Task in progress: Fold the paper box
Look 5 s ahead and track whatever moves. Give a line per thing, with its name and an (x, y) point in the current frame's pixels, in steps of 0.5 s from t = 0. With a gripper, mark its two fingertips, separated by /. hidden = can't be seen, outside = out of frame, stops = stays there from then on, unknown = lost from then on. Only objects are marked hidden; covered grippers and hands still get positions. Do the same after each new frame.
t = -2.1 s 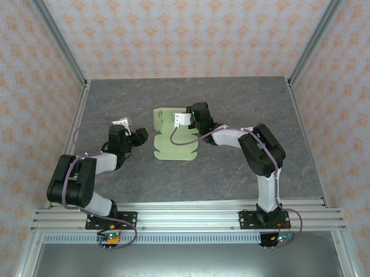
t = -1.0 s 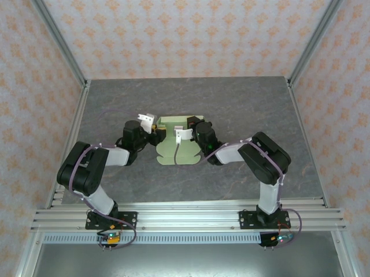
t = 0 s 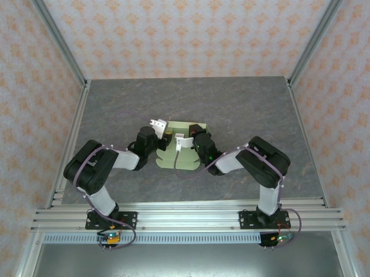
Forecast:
light green paper box: (181, 145) (180, 148) (180, 151) (182, 154) (184, 155) (185, 157) (183, 152) (181, 145) (178, 138) (176, 138) (172, 140)
robot's left gripper: (164, 130)/(170, 133) (165, 131)/(167, 131) (169, 131)/(170, 131) (173, 134)/(174, 135) (176, 135)/(178, 136) (176, 135)/(180, 138) (185, 137)/(185, 137) (170, 128)/(171, 128) (169, 124)/(169, 124) (169, 123)/(169, 123) (163, 126)/(164, 126)
robot's right gripper: (191, 125)/(191, 124) (192, 127)/(192, 127) (193, 129)/(198, 117) (187, 119)/(197, 116) (176, 127)/(184, 127) (176, 128)/(183, 129) (187, 129)/(195, 130) (213, 126)/(222, 119) (206, 132)/(212, 125) (196, 133)/(199, 128) (189, 133)/(194, 128)

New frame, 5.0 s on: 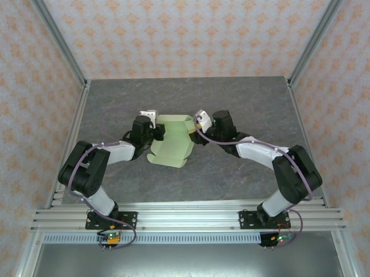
light green paper box: (172, 140) (171, 141) (173, 139) (175, 133) (177, 135) (179, 138) (180, 140) stops
robot's left gripper: (163, 126)/(163, 126) (160, 127)/(160, 127) (158, 128)/(158, 128) (158, 130)/(159, 129) (157, 132)/(158, 132) (158, 130)/(159, 129) (166, 124)/(167, 124) stops
robot's right gripper: (189, 133)/(194, 128) (185, 135)/(190, 128) (183, 127)/(188, 123) (186, 114)/(188, 113) (182, 117)/(188, 115) (186, 124)/(198, 113) (202, 137)/(210, 123) (198, 134)/(202, 125) (197, 137)/(201, 127) (195, 131)/(199, 122) (195, 128)/(197, 123)

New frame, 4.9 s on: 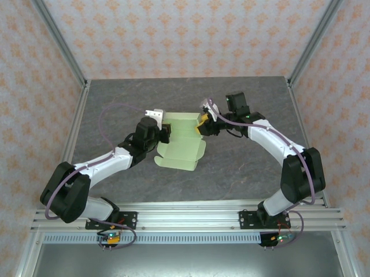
light green paper box: (180, 141) (182, 143) (182, 143) (180, 142) (180, 138) (180, 136) (182, 136) (182, 136) (178, 135) (171, 125) (180, 118)
robot's left gripper: (168, 125)/(169, 125) (169, 126)/(170, 126) (169, 126)/(169, 126) (167, 126)/(168, 126) (164, 125)/(165, 125) (164, 125)/(164, 125) (165, 127)/(165, 126) (164, 127)/(165, 127) (159, 129)/(159, 128) (149, 130)/(149, 129) (156, 127)/(157, 127)
robot's right gripper: (195, 128)/(197, 123) (193, 130)/(197, 121) (192, 128)/(196, 119) (197, 134)/(201, 122) (194, 134)/(201, 125) (192, 119)/(199, 114) (191, 109)/(194, 107) (192, 110)/(193, 110) (180, 119)/(191, 113) (195, 117)/(212, 111) (185, 133)/(197, 136)

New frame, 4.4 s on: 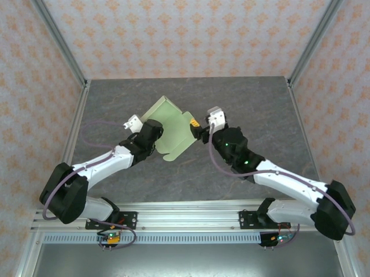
light green paper box: (169, 127) (178, 119) (187, 112) (197, 104) (193, 135) (191, 141) (190, 143) (189, 142) (189, 142) (187, 140) (187, 136)
robot's left gripper: (149, 129)/(150, 129) (155, 125)/(155, 124) (159, 130)/(160, 127) (151, 134)/(163, 119) (152, 113)/(169, 113) (166, 133)/(181, 136) (167, 136)/(182, 139) (168, 147)/(183, 145) (164, 148)/(176, 146) (162, 147)/(169, 147) (171, 150)/(174, 150)
robot's right gripper: (193, 119)/(209, 111) (188, 130)/(201, 133) (186, 132)/(187, 132) (212, 118)/(212, 118) (218, 130)/(218, 129) (215, 131)/(215, 130) (214, 132)/(214, 132) (206, 133)/(208, 125) (217, 119)/(226, 118) (208, 155)/(217, 155) (200, 153)/(210, 153)

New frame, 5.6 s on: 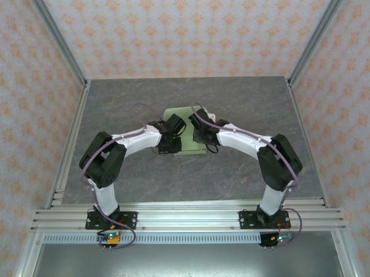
light green paper box: (187, 132) (188, 129) (190, 129) (192, 131) (191, 132) (191, 133) (194, 136) (186, 128) (185, 128) (185, 126) (187, 126)
robot's right gripper: (198, 136)/(206, 137) (203, 137)/(209, 137) (204, 135)/(209, 135) (206, 142)/(212, 141) (204, 144)/(210, 144) (205, 145)/(206, 145) (205, 152)/(211, 152) (194, 146)/(203, 146) (201, 136)/(210, 136) (199, 134)/(206, 134) (202, 139)/(206, 138)

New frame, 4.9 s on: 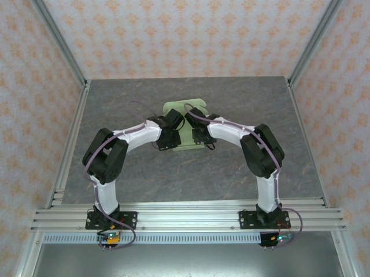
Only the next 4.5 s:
robot's left gripper: (172, 146)/(173, 146) (175, 144)/(175, 144) (176, 144)/(177, 144) (178, 144)/(179, 144) (178, 145)/(178, 145) (178, 144)/(178, 144) (178, 140)/(179, 140) (173, 143)/(178, 142) (169, 136)/(178, 135) (169, 137)/(176, 136)
robot's right gripper: (202, 139)/(206, 139) (204, 137)/(207, 136) (208, 136)/(209, 136) (210, 136)/(214, 135) (210, 137)/(215, 136) (210, 137)/(213, 136) (210, 132)/(218, 131) (214, 138)/(223, 139) (207, 132)/(216, 134) (202, 132)/(211, 133)

